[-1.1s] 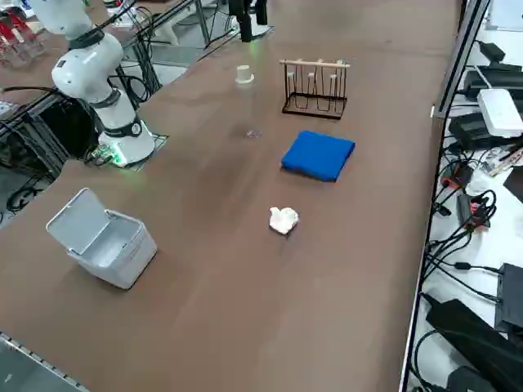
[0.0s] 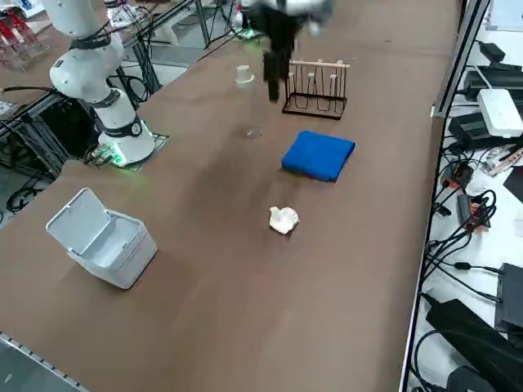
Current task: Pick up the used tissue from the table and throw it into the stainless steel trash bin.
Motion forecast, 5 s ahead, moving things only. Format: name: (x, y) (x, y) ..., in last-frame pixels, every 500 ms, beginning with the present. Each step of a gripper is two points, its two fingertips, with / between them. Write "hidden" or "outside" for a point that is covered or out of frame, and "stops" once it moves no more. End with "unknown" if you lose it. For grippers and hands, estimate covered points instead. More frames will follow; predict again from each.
crumpled white tissue: (284, 220) (284, 220) (284, 220) (283, 220) (282, 220) (273, 217) (251, 215) (193, 220) (135, 225) hidden hidden
gripper: (274, 101)/(284, 82) (290, 173)/(286, 149) (296, 206)/(284, 183) (297, 223)/(282, 202) (293, 234)/(278, 214) (290, 234)/(277, 217) (265, 218)/(260, 210) (216, 217)/(212, 208) (151, 231)/(148, 220) (103, 236)/(101, 223) (105, 249)/(99, 217)

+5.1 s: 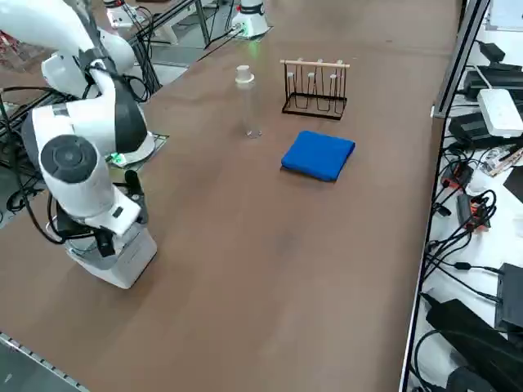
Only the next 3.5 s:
gripper: (108, 249)/(101, 216) (167, 213)/(155, 181) (244, 147)/(238, 118) (281, 88)/(283, 63) (268, 35)/(278, 13) (254, 27)/(269, 7) (245, 30)/(261, 14) (233, 32)/(252, 18)

